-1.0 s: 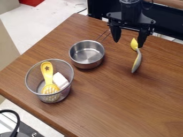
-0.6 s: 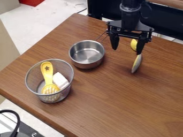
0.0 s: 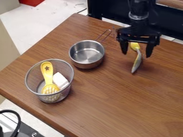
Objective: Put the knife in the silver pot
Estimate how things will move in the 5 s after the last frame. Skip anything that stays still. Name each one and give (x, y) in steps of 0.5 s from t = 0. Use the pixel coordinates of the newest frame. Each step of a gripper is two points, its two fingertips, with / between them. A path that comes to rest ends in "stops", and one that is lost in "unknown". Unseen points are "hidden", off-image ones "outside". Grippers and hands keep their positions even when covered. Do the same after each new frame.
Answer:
yellow and grey toy knife: (137, 55) (136, 55) (135, 55) (134, 55) (131, 55) (124, 51) (109, 49) (97, 48) (92, 48) (91, 51) (90, 55)
black robot gripper: (125, 54)/(148, 57) (125, 60)/(147, 64) (128, 65)/(143, 66) (130, 69)/(140, 69) (130, 70)/(139, 70) (125, 67)/(136, 67) (112, 65)/(123, 63) (102, 60)/(111, 58) (97, 59)/(106, 56) (95, 61)/(103, 57) (90, 61)/(105, 55)

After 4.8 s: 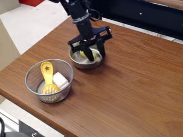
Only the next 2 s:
black robot gripper: (92, 61)/(104, 57) (87, 60)/(108, 52) (90, 49)/(113, 43) (105, 43)/(129, 41) (114, 40)/(139, 41)

